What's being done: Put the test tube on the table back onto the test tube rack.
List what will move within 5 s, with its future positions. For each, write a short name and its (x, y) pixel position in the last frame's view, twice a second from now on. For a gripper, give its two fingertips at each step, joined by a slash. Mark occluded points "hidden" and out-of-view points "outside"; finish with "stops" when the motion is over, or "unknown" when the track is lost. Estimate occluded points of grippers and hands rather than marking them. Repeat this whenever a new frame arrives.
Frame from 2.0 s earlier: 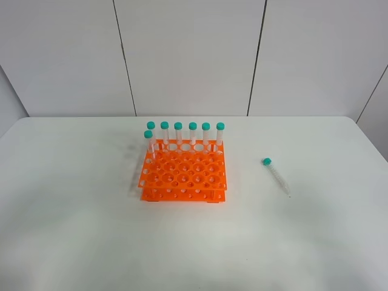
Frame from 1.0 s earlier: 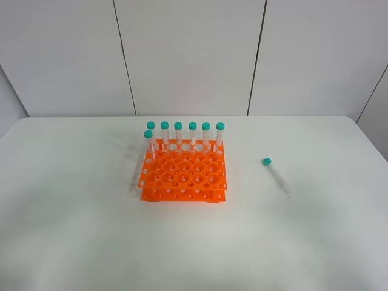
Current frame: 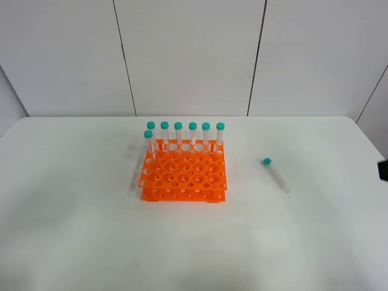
right gripper: outside (295, 103)/(318, 98) (278, 142)/(298, 139) (278, 173)/(297, 169) (278, 179)/(297, 175) (277, 185)/(295, 180) (276, 186)/(294, 181) (275, 184)/(293, 179) (275, 183)/(293, 179) (274, 182)/(292, 178) (275, 188)/(292, 184)

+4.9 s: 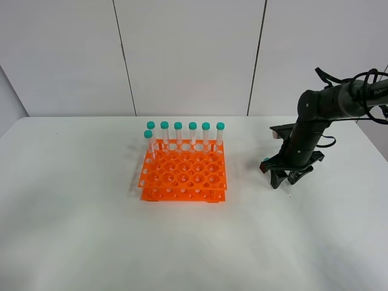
clear test tube with green cap: (277, 176) (277, 176) (276, 176) (275, 175) (262, 140) (209, 88) (166, 76) (188, 101) (178, 132) (181, 160) (188, 175)
right gripper: (275, 188)/(292, 184) (275, 188)/(291, 184) (279, 187)/(286, 186) (279, 186)/(286, 184) (266, 154)/(274, 152) (213, 109)/(219, 107) (174, 100)/(180, 97) (195, 123)/(203, 117) (183, 155)/(192, 144) (181, 185)/(192, 171) (186, 203)/(198, 188)

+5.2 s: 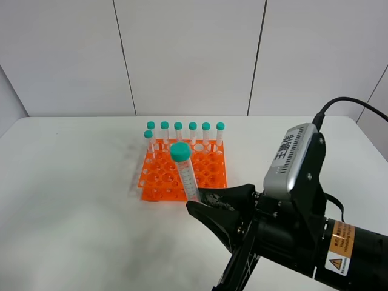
clear test tube with green cap: (188, 178) (198, 175) (207, 171) (209, 173) (208, 175) (207, 176) (207, 176) (207, 175) (207, 172) stops
left gripper: outside outside outside outside outside outside outside (169, 123)/(190, 178) (181, 132)/(202, 174) (192, 139)/(213, 170) (194, 131)/(215, 161)
right gripper: (187, 206)/(198, 190) (196, 202)/(208, 187) (206, 198)/(217, 183) (208, 199)/(219, 184) (208, 201)/(219, 186) (208, 201)/(218, 186) (207, 201)/(218, 187) (207, 200)/(218, 186) (207, 197)/(217, 182) stops

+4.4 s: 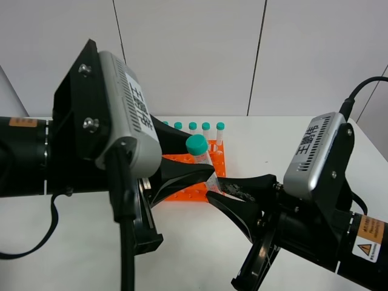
left gripper: (192, 139)/(213, 171) (194, 132)/(215, 162) (197, 124)/(217, 152) (199, 115)/(220, 139) (201, 119)/(220, 139) (203, 119)/(219, 137) (205, 119)/(219, 134) stops
right gripper: (207, 195)/(217, 179) (207, 195)/(217, 179) (207, 195)/(217, 179) (207, 194)/(217, 179) (207, 194)/(218, 178) (207, 192)/(218, 177) (207, 191)/(218, 175) (202, 198)/(223, 169) (199, 215)/(233, 169) (217, 212)/(256, 171) (246, 195)/(285, 168)

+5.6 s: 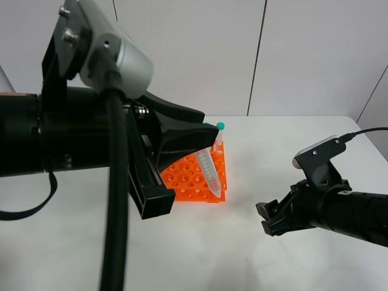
right gripper: (256, 207)/(291, 189) (300, 216)/(295, 194) (298, 209)/(291, 185) (281, 195)/(283, 169) (298, 216)/(299, 191) (321, 214)/(330, 192) (349, 221)/(366, 202) outside outside outside outside

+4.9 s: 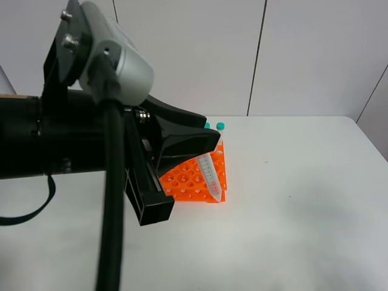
clear test tube with green cap: (207, 169) (202, 163) (196, 157) (185, 146) (157, 123) (156, 114) (159, 133) (154, 132) (159, 135) (163, 138) (163, 138)
left gripper: (206, 121)/(219, 137) (199, 118)/(213, 132) (193, 114)/(206, 127) (182, 108)/(192, 121) (154, 95)/(153, 112) (151, 91)/(153, 108) (157, 112)/(161, 126) (155, 109)/(162, 118) (161, 110)/(169, 117) (166, 114)/(174, 121) (167, 114)/(175, 121)

